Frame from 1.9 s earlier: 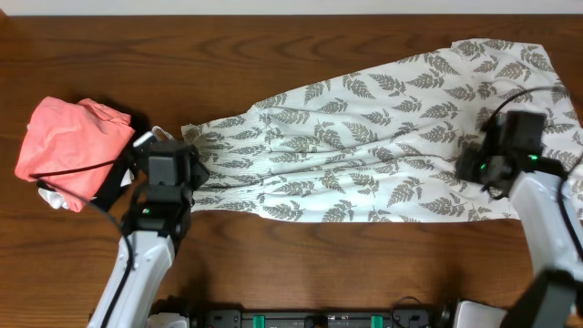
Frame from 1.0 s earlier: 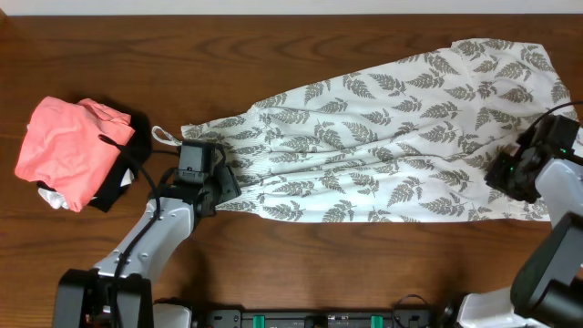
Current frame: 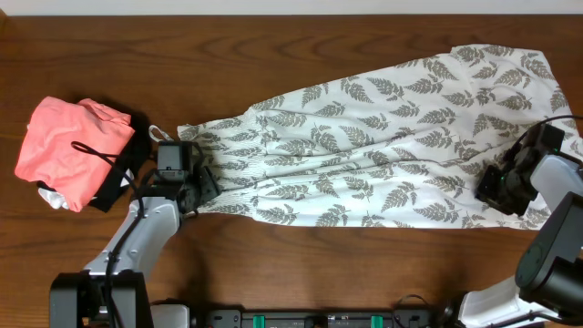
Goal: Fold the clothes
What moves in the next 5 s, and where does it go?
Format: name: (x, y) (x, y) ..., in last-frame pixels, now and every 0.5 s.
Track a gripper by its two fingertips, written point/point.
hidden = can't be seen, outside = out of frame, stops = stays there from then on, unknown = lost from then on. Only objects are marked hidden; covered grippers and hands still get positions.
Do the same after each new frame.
white fern-print dress: (407, 151) (400, 154) (393, 156) (390, 159) (406, 161) (419, 163) (419, 163) (416, 163) (408, 163) (400, 163) (401, 162)
robot's left gripper: (186, 194)/(211, 182) (185, 194)/(210, 182) (181, 186)/(206, 173) (167, 189)/(191, 174) (167, 189)/(191, 175) (179, 187)/(201, 174) (220, 171)/(236, 167) (246, 206)/(257, 203) (231, 213)/(243, 206) (211, 212)/(223, 204) (200, 159)/(223, 150)
robot's right gripper: (475, 201)/(486, 208) (466, 202)/(475, 208) (418, 207)/(422, 215) (450, 203)/(451, 213) (493, 195)/(500, 207) (500, 201)/(513, 213) (507, 193)/(522, 206) (538, 158)/(558, 174) (533, 156)/(552, 172) (532, 155)/(551, 172) (509, 122)/(539, 133)

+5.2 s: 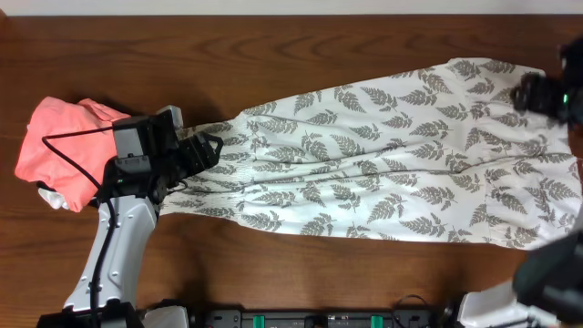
white fern-print dress: (401, 161) (401, 161) (401, 161) (401, 161) (402, 161) (402, 162) (402, 163) (392, 170) (387, 173) (382, 177) (375, 182)
robot's left gripper: (198, 149)/(220, 140) (197, 149)/(220, 139) (198, 151)/(220, 142) (198, 152)/(220, 142) (198, 151)/(220, 142) (196, 142)/(218, 131) (204, 150)/(223, 137) (206, 155)/(224, 141) (209, 155)/(224, 143) (204, 141)/(220, 130) (204, 141)/(220, 130)
robot's right gripper: (513, 88)/(554, 97) (496, 55)/(538, 56) (488, 61)/(528, 61) (486, 68)/(512, 69) (494, 77)/(496, 78) (497, 84)/(498, 84) (523, 76)/(523, 76) (530, 120)/(531, 120) (522, 134)/(523, 134) (517, 141)/(517, 141) (568, 162)/(568, 162)

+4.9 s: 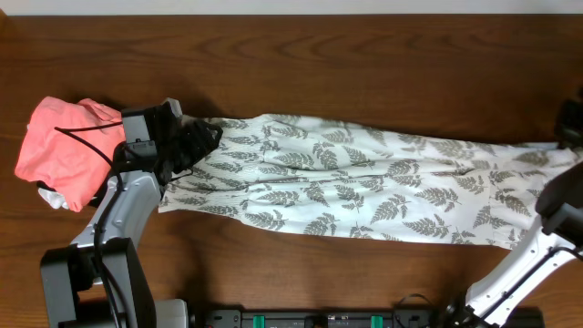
robot's left gripper: (204, 141)/(220, 130) (204, 141)/(220, 130) (204, 142)/(220, 130) (204, 142)/(220, 130) (204, 142)/(220, 130) (201, 130)/(219, 118) (203, 125)/(218, 108) (195, 128)/(209, 110) (194, 128)/(208, 110) (196, 129)/(207, 114) (202, 123)/(203, 122)
robot's right gripper: (562, 152)/(562, 152) (556, 177)/(559, 179) (553, 178)/(564, 184) (571, 189)/outside (538, 171)/(552, 182) (484, 142)/(495, 150) (472, 138)/(483, 145) stops

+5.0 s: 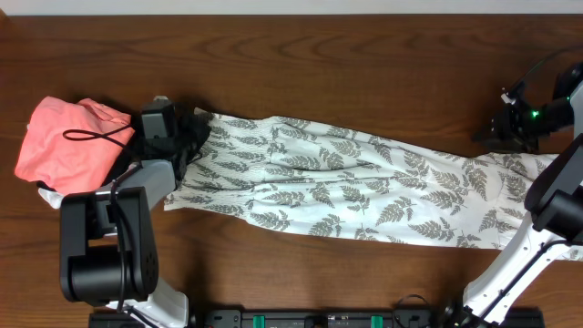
robot's left gripper: (202, 123)/(203, 122) (200, 127)/(200, 127) (186, 150)/(186, 150) (167, 161)/(167, 160) (168, 173)/(168, 173) (163, 179)/(164, 178) (162, 179)/(163, 179) (162, 179)/(163, 179) (162, 179)/(163, 179) (161, 180)/(161, 179) (154, 182)/(155, 181)
robot's right gripper: (472, 138)/(483, 145) (472, 139)/(483, 146) (473, 138)/(483, 145) (473, 138)/(483, 145) (432, 131)/(439, 133) (389, 117)/(403, 112) (335, 114)/(358, 92) (313, 152)/(323, 128) (312, 162)/(319, 142) (321, 159)/(321, 159) (318, 183)/(319, 180)

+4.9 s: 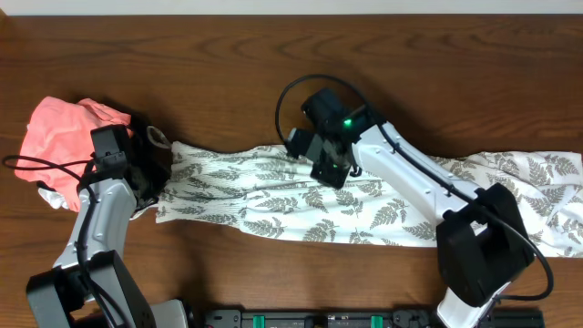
robot's left gripper: (155, 182)/(155, 181) (158, 174)/(159, 173) (194, 121)/(195, 121) (257, 123)/(258, 123) (255, 154)/(256, 154) (242, 166)/(246, 165) stops
robot's right gripper: (323, 175)/(323, 174) (304, 176)/(304, 176) (355, 138)/(355, 138) (365, 159)/(365, 159) (364, 181)/(365, 181) (366, 185)/(366, 185) (432, 156)/(453, 159) (526, 173)/(553, 191) (520, 194)/(539, 210) (548, 198)/(548, 198) (551, 207)/(554, 210)

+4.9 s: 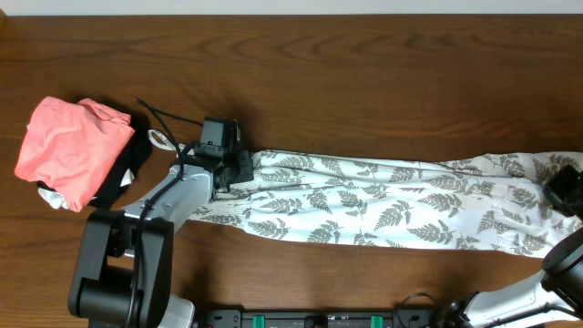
robot's right gripper: (549, 202)/(552, 205) (570, 219)/(573, 222) (581, 154)/outside (459, 141)/(484, 137) (424, 167)/(445, 154) (392, 177)/(406, 156) (385, 197)/(395, 177) (389, 189)/(395, 179) (388, 198)/(389, 198) (370, 213)/(372, 212) (341, 186)/(354, 172)

